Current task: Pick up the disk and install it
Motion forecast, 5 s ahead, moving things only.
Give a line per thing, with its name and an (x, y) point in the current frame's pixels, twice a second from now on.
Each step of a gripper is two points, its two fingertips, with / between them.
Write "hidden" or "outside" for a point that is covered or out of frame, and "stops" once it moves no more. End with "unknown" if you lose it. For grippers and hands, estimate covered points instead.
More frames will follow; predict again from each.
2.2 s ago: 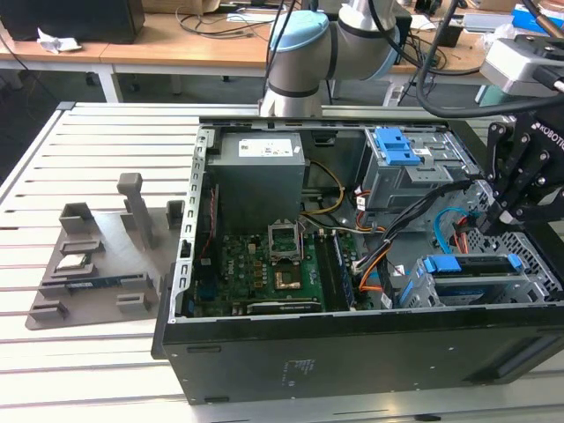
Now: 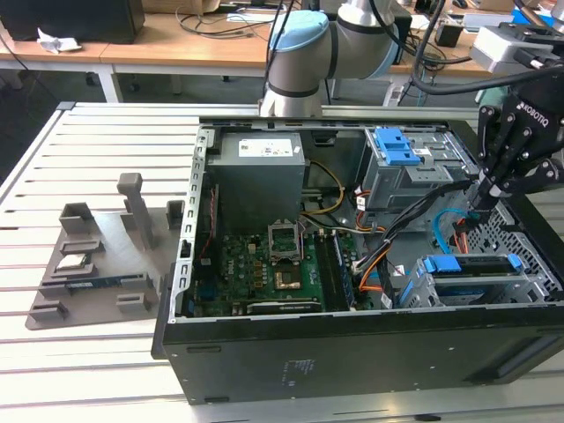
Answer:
black Robotiq gripper: (469, 205)/(477, 210) (470, 207)/(479, 212) (471, 209)/(480, 215) (471, 211)/(482, 217) (472, 213)/(484, 219) (471, 216)/(482, 221) (470, 218)/(480, 223) (468, 220)/(478, 225) (470, 226)/(479, 230) (473, 234)/(482, 238) (476, 242)/(485, 246)

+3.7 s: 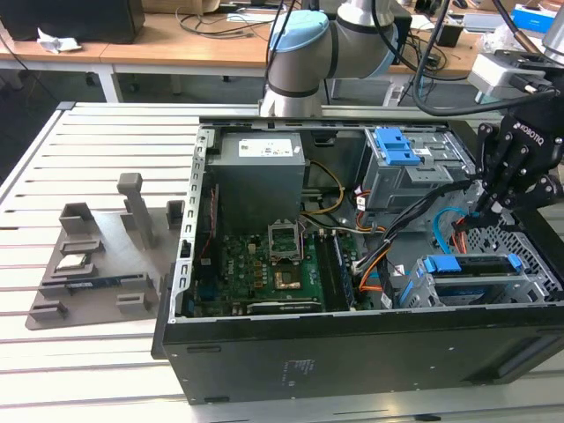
red-wired power cable: (459, 235) (462, 237) (466, 239) (469, 241) (472, 243) stops
black Robotiq gripper: (468, 221)/(477, 226) (471, 229)/(480, 233) (474, 237)/(483, 241) (478, 245)/(486, 249) (481, 252)/(489, 257) stops

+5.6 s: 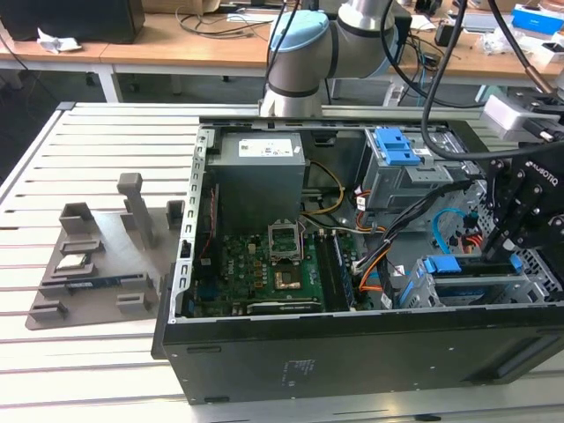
black Robotiq gripper: (482, 257)/(490, 262) (481, 260)/(489, 264) (486, 256)/(494, 260) (491, 248)/(500, 252) (497, 232)/(506, 237) (502, 226)/(511, 230) (502, 226)/(511, 230) (501, 225)/(510, 230) (498, 223)/(508, 229) (479, 220)/(489, 226) (457, 221)/(468, 227)

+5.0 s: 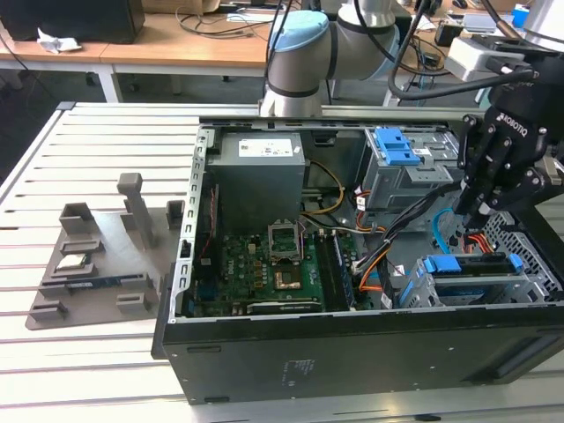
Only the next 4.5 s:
blue SATA cable: (449, 224) (449, 224) (450, 226) (451, 231) (452, 234) (454, 235) stops
black Robotiq gripper: (457, 221)/(468, 227) (456, 221)/(466, 227) (456, 225)/(466, 232) (458, 236)/(467, 242) (460, 244)/(470, 250) (464, 249)/(473, 255) (466, 253)/(475, 259) (466, 256)/(476, 261) (467, 255)/(477, 261) (472, 242)/(481, 247)

